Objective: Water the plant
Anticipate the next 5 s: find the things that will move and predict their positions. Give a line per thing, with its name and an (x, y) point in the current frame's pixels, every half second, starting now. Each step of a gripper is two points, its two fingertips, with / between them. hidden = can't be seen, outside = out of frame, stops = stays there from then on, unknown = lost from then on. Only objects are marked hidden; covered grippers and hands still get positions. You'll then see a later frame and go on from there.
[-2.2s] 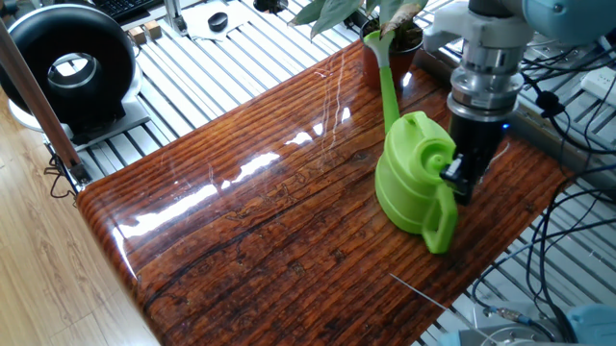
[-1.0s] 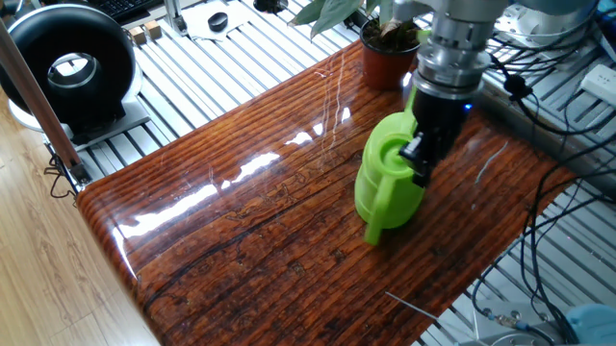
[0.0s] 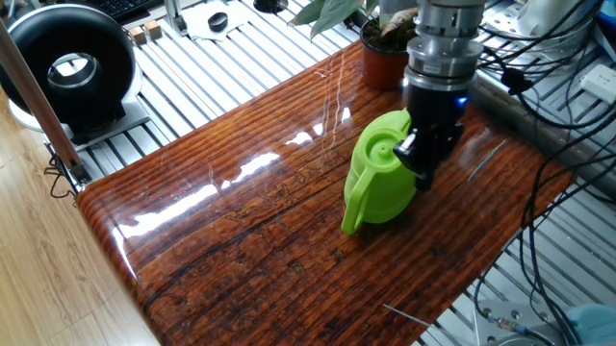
gripper: (423, 188)/(423, 187) (417, 190)/(418, 190) (377, 180)/(377, 180) (363, 177)/(363, 177) (350, 180)/(350, 180) (343, 175)/(344, 175) (347, 174)/(348, 174) (342, 175)/(343, 175) (352, 178)/(352, 178) (319, 176)/(320, 176) (305, 200)/(325, 183)

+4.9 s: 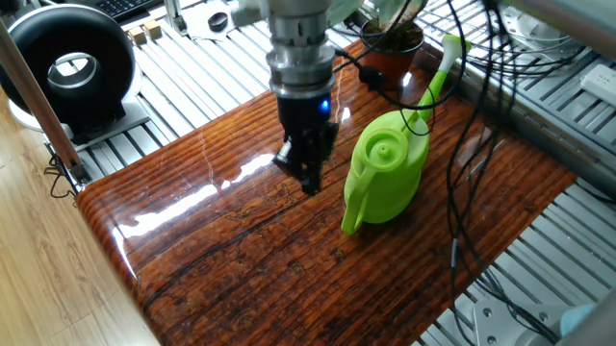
gripper: (301, 197)/(322, 181) (327, 209)/(345, 186) (327, 213)/(342, 190) (333, 217)/(346, 196) (335, 221)/(348, 200) (334, 228)/(347, 208) (344, 229)/(355, 209) (351, 236)/(360, 217) (363, 234)/(371, 216) (372, 230)/(378, 213) (378, 230)/(383, 215)

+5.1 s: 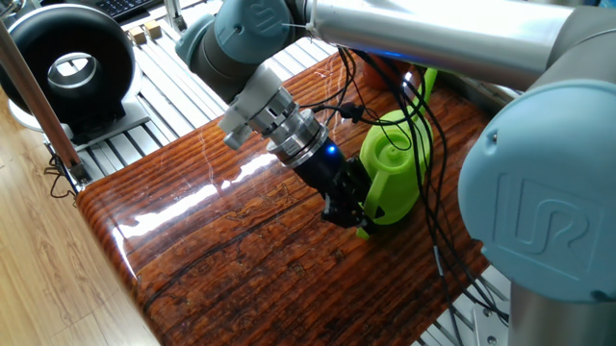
green watering can: (396, 164) (398, 167) (401, 170) (400, 171) (398, 172) (398, 172) (397, 172) (396, 165) (396, 156) (400, 150) (401, 141)
gripper: (379, 229)/(384, 215) (388, 222)/(388, 221) (394, 224)/(394, 224) (398, 229)/(398, 228) (401, 234)/(401, 233) (410, 231)/(410, 230) (421, 233)/(421, 232) (422, 224)/(421, 224) (429, 210)/(428, 210) (433, 201)/(433, 200) (436, 186)/(436, 185)

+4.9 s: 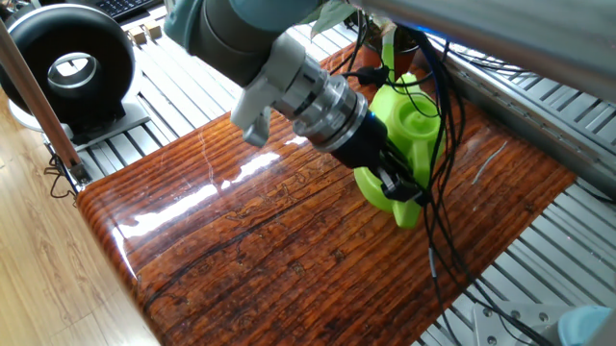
green watering can: (400, 141) (401, 137) (402, 134) (402, 131) (401, 129) (401, 127) (403, 125) stops
gripper: (435, 189)/(435, 188) (437, 180)/(437, 179) (437, 174)/(437, 174) (437, 169)/(437, 169) (437, 167)/(437, 167) (438, 164)/(438, 163) (439, 161)/(439, 161) stops

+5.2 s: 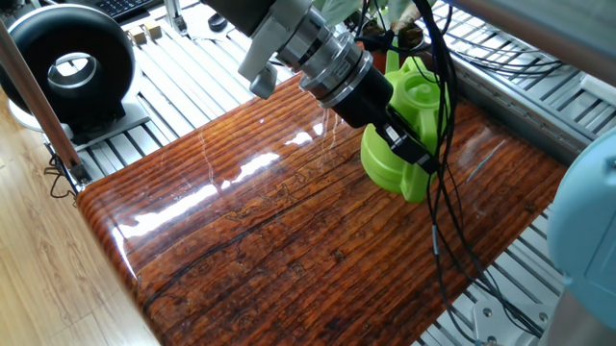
green watering can: (404, 121) (404, 121) (404, 120) (405, 120) (406, 119) (408, 118) (410, 117) (411, 116) stops
gripper: (443, 156)/(443, 156) (443, 155)/(442, 154) (444, 153)/(444, 153) (446, 151)/(446, 151) (448, 148)/(448, 148) (452, 146)/(451, 145) (453, 145)/(453, 145) (455, 143)/(455, 142) (457, 140)/(457, 140) (458, 139)/(458, 139) (461, 136)/(460, 135)

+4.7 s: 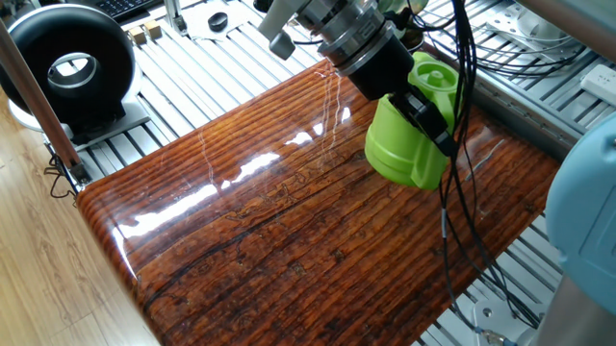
green watering can: (413, 114) (415, 113) (418, 112) (425, 108) (431, 106) (433, 104) (432, 101) (431, 98) (431, 97) (432, 95) (437, 101)
gripper: (459, 138)/(458, 138) (462, 134)/(461, 134) (467, 132)/(466, 131) (477, 125)/(477, 125) (487, 120)/(486, 120) (490, 116)/(489, 116) (488, 113)/(488, 113) (491, 111)/(490, 111) (493, 111)/(492, 111) (493, 111)/(492, 111) (501, 120)/(500, 120)

